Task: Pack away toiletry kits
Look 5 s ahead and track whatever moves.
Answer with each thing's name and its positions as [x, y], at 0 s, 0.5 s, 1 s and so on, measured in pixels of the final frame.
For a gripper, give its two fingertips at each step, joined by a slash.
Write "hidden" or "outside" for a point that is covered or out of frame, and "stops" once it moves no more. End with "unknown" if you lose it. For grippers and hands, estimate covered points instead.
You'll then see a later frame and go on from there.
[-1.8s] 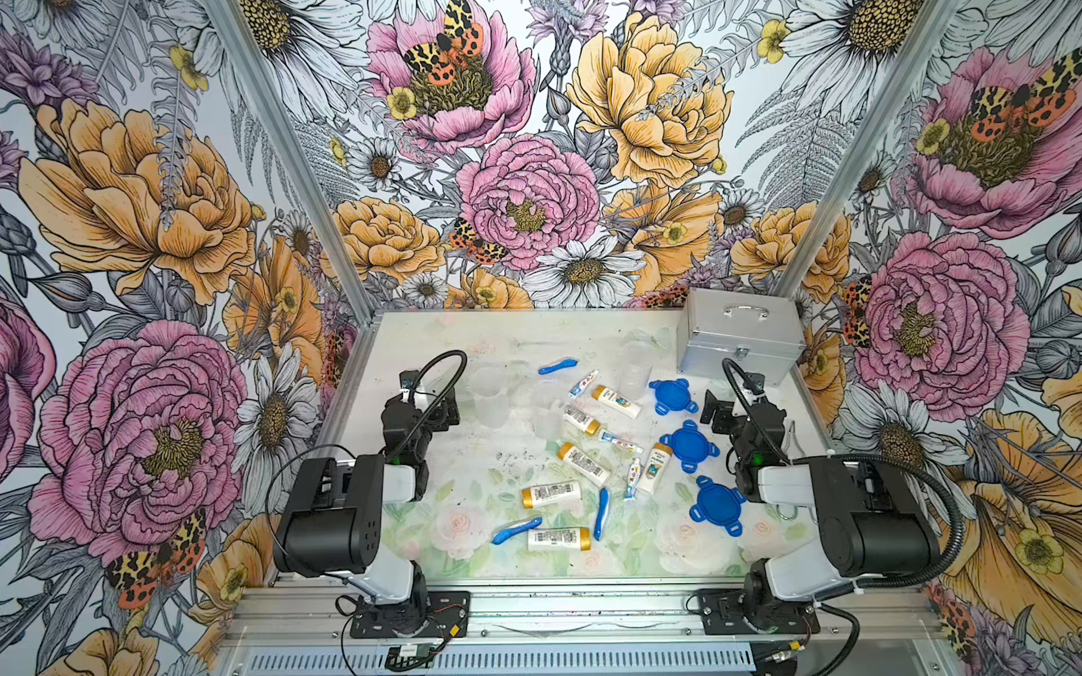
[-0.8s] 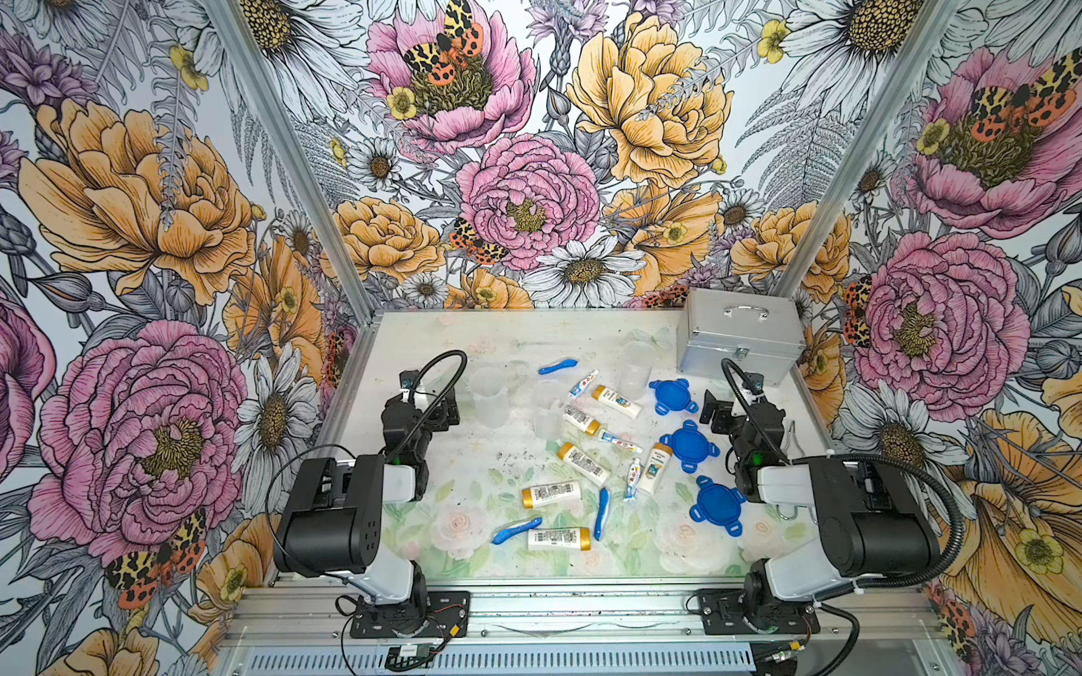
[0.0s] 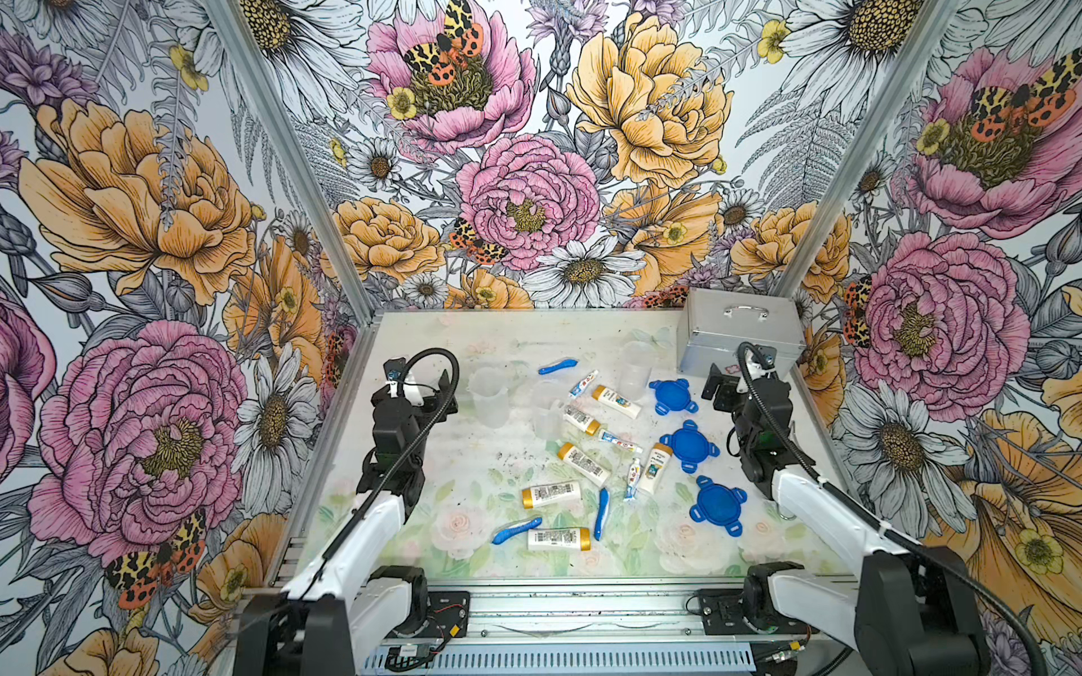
white shampoo bottle with orange cap: [583, 463] [583, 463] [583, 463] [585, 461] [592, 462] [598, 460] [585, 440] [576, 439] [559, 431] [547, 395] [545, 380]
robot's left gripper: [399, 380]/[445, 373] [448, 408]/[492, 393] [502, 471]/[542, 451] [499, 476]/[537, 452] [497, 480]/[535, 455] [511, 467]/[549, 444] [541, 436]/[577, 414] [566, 433]/[587, 421] [563, 424]/[571, 419] [530, 360]/[540, 357] [542, 360]/[552, 361]
robot's right gripper: [714, 367]/[760, 375] [651, 404]/[695, 409] [601, 462]/[639, 450] [585, 473]/[611, 460] [587, 473]/[600, 466] [596, 479]/[608, 471] [583, 464]/[595, 454] [576, 460]/[587, 451] [568, 450]/[579, 442] [605, 429]/[643, 424] [627, 458]/[668, 461]

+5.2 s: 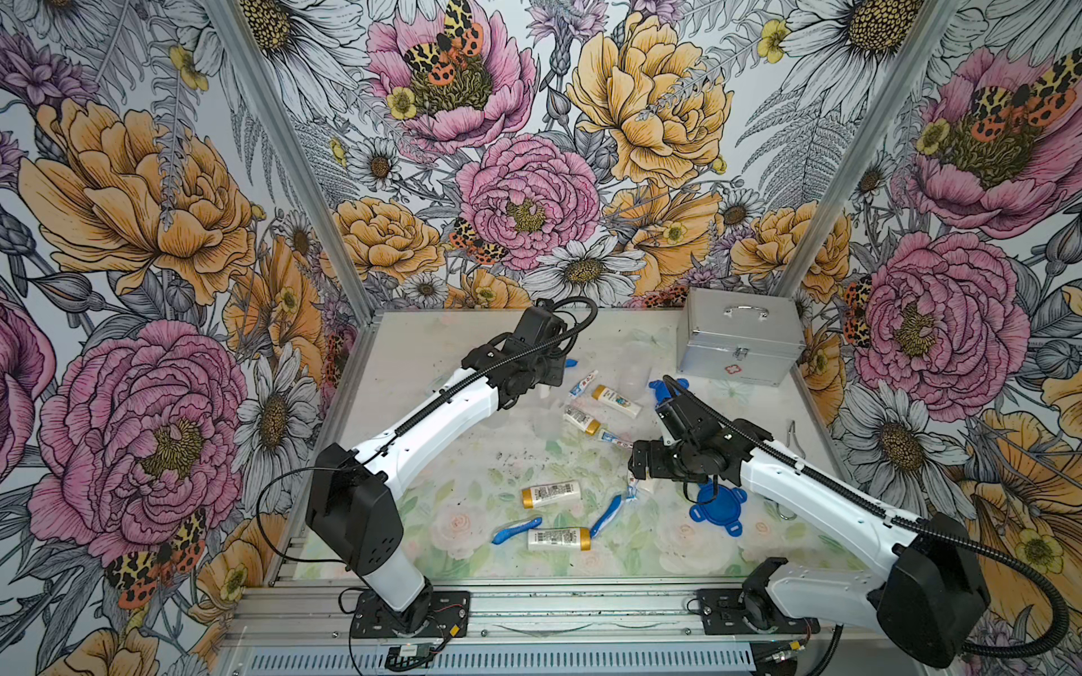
white shampoo bottle with orange cap: [544, 384] [551, 406] [551, 416] stops
white shampoo bottle with orange cap: [653, 468] [653, 468] [651, 468] [651, 466] [654, 462] [637, 440] [609, 424] [591, 426] [560, 410] [546, 398] [549, 397]
robot's left gripper: [544, 358]/[554, 360] [552, 376]/[562, 378] [550, 384]/[560, 386] [546, 390]/[560, 393] [538, 385]/[560, 387] [548, 402]/[585, 394] [578, 413]/[612, 402] [594, 414]/[603, 410] [549, 385]/[557, 383] [540, 370]/[550, 369] [545, 373]/[555, 373]
robot's right gripper: [630, 466]/[672, 469] [633, 472]/[674, 475] [640, 479]/[668, 481] [645, 477]/[661, 478] [649, 478]/[663, 478] [635, 463]/[648, 460] [596, 438]/[607, 433] [582, 435]/[592, 430] [575, 434]/[606, 421] [600, 446]/[634, 441] [610, 455]/[646, 451]

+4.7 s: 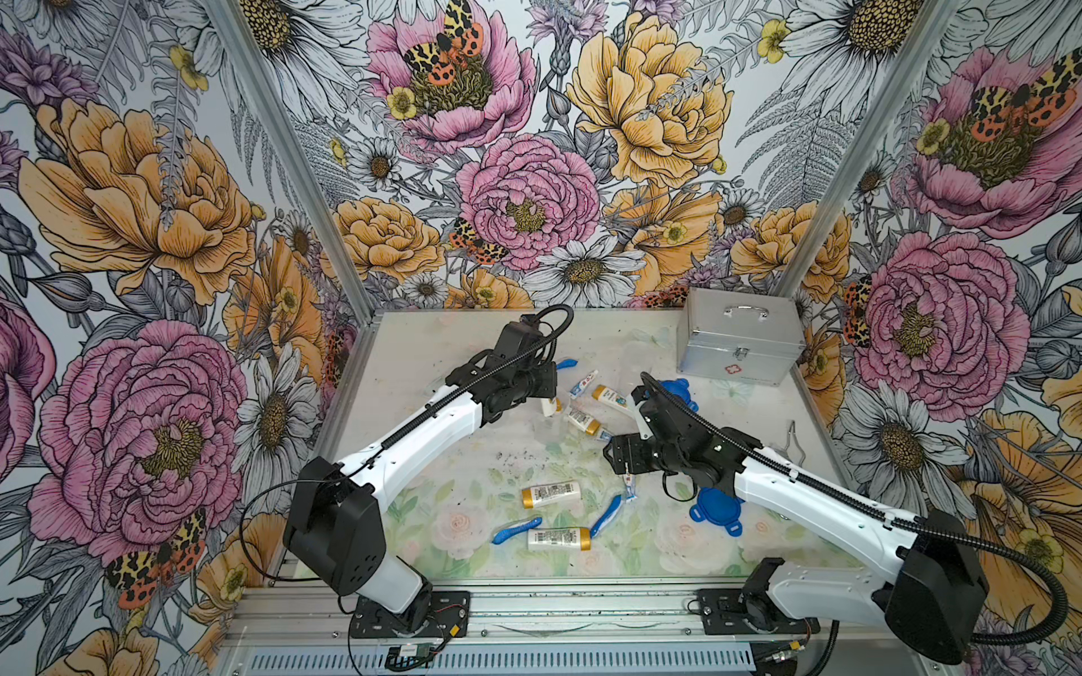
white shampoo bottle with orange cap: [548, 397] [550, 397] [549, 397] [542, 398] [539, 404] [540, 415] [541, 423] stops
small toothpaste tube: [629, 478] [629, 478] [629, 478] [629, 478] [629, 478] [629, 478] [629, 478] [628, 476] [614, 448] [599, 434] [584, 426]
robot's left gripper: [544, 373]/[554, 374] [545, 371]/[555, 372] [551, 372]/[561, 373] [539, 372]/[549, 373] [534, 380]/[545, 380] [536, 383]/[546, 384] [536, 384]/[551, 385] [521, 381]/[551, 379] [530, 414]/[567, 409] [561, 411]/[593, 406] [582, 415]/[590, 413]
robot's right gripper: [605, 452]/[640, 447] [613, 455]/[648, 452] [615, 460]/[649, 456] [614, 461]/[648, 456] [616, 465]/[644, 461] [617, 473]/[643, 468] [621, 483]/[641, 479] [625, 481]/[630, 479] [618, 462]/[620, 461] [585, 430]/[587, 429] [579, 428]/[581, 427]

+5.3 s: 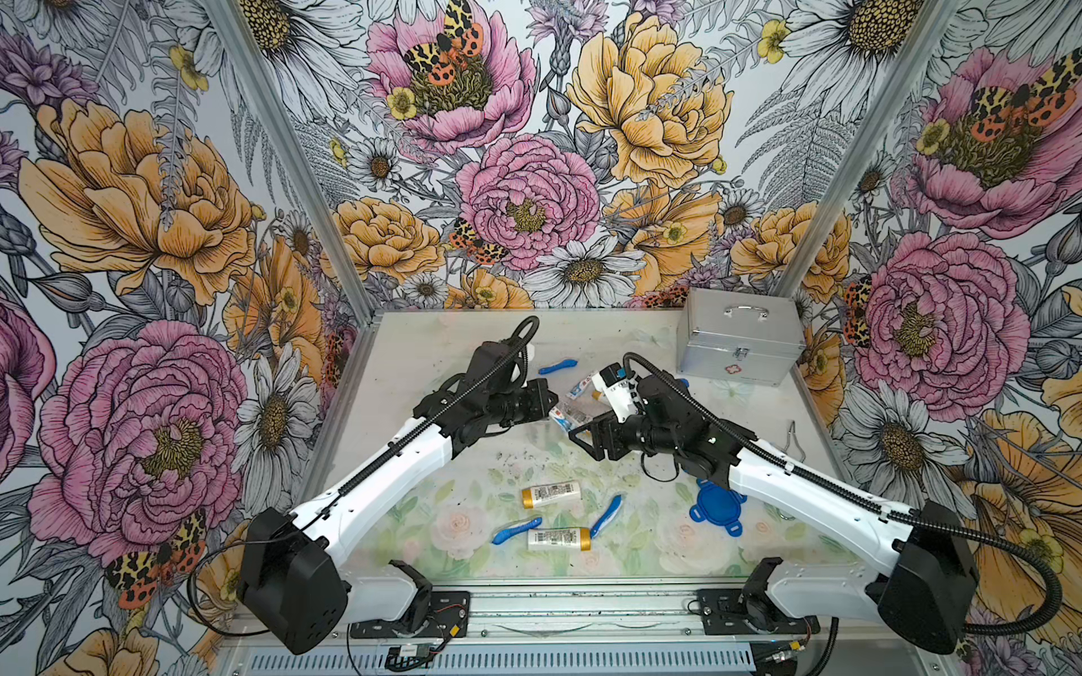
blue folding toothbrush: [605, 515] [605, 515] [605, 515] [605, 515] [605, 515] [602, 515] [609, 517] [618, 516] [619, 512] [600, 474] [582, 458]
robot's left gripper: [558, 401]/[559, 401] [539, 376]/[540, 376] [546, 387]/[547, 387] [542, 389]/[553, 391] [536, 390]/[556, 393] [510, 389]/[534, 389] [499, 394]/[524, 393] [500, 408]/[526, 408] [514, 441]/[548, 437] [546, 448]/[576, 438] [570, 439]/[588, 433]
robot's right gripper: [570, 434]/[593, 422] [588, 454]/[614, 445] [598, 460]/[626, 453] [607, 474]/[636, 469] [619, 499]/[648, 500] [598, 516]/[621, 514] [603, 517]/[618, 514] [613, 519]/[628, 514] [623, 519]/[632, 516] [601, 479]/[608, 475] [576, 459]/[583, 455]

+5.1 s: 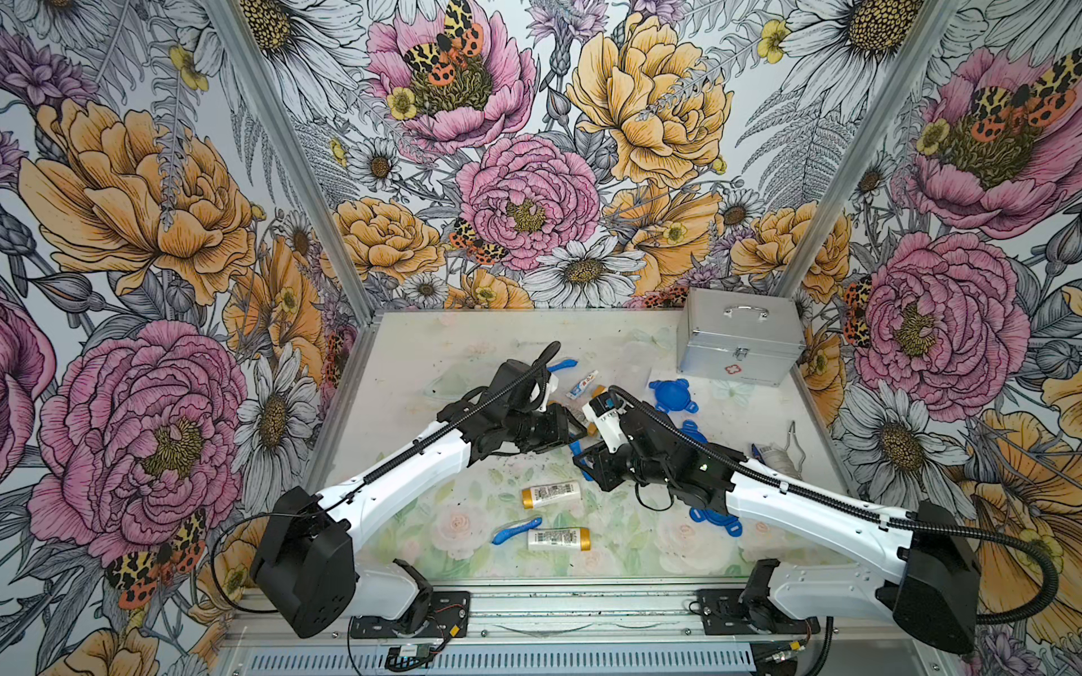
blue folding toothbrush: [580, 456] [563, 438] [527, 390] [536, 400] [544, 409] [548, 422] [546, 431] stops
blue four-tab lid: [717, 505] [717, 505] [717, 505] [717, 505] [717, 505] [717, 505] [717, 505] [717, 505] [715, 504] [707, 499] [671, 475]
robot's left gripper: [572, 438]/[587, 433] [565, 423]/[570, 421] [526, 368]/[533, 368] [543, 379]/[550, 380] [546, 387]/[553, 388] [545, 390]/[561, 393] [544, 382]/[554, 384] [534, 380]/[569, 385] [523, 378]/[564, 381] [500, 383]/[540, 381] [475, 391]/[515, 383]
robot's right gripper: [575, 459]/[582, 455] [566, 453]/[585, 443] [588, 446]/[625, 436] [611, 456]/[653, 451] [624, 461]/[667, 460] [647, 472]/[692, 477] [693, 478]/[740, 498] [706, 494]/[752, 518] [695, 492]/[738, 515] [687, 492]/[725, 507] [652, 468]/[691, 477]

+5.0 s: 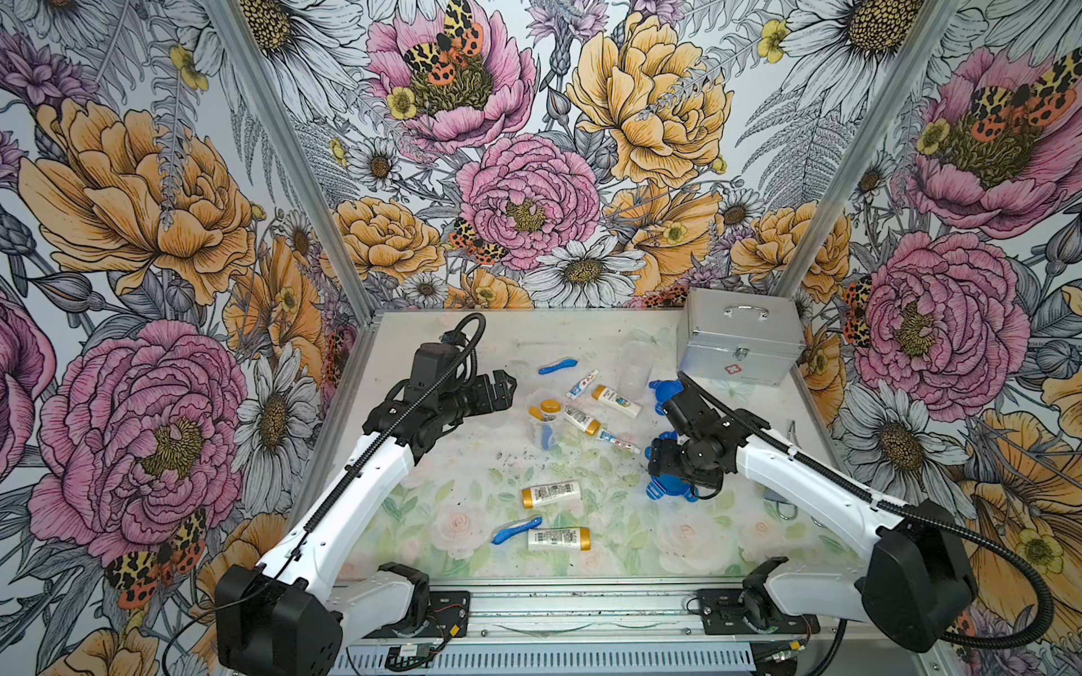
blue four-tab lid: [671, 475] [597, 402] [558, 394] [548, 402] stops
robot's left gripper: [475, 391]/[515, 383] [463, 396]/[504, 387] [453, 399]/[495, 390] [452, 399]/[495, 390] [451, 398]/[494, 390] [448, 400]/[491, 391] [449, 400]/[492, 392] [450, 400]/[493, 392] [454, 401]/[497, 394] [496, 397]/[527, 388] [518, 400]/[542, 388]
robot's right gripper: [652, 468]/[691, 477] [578, 391]/[616, 397] [535, 380]/[572, 387] [529, 392]/[567, 400] [529, 391]/[566, 399] [530, 392]/[567, 401] [530, 392]/[567, 401] [528, 392]/[568, 401] [525, 395]/[566, 404] [560, 370]/[600, 375] [555, 370]/[585, 374]

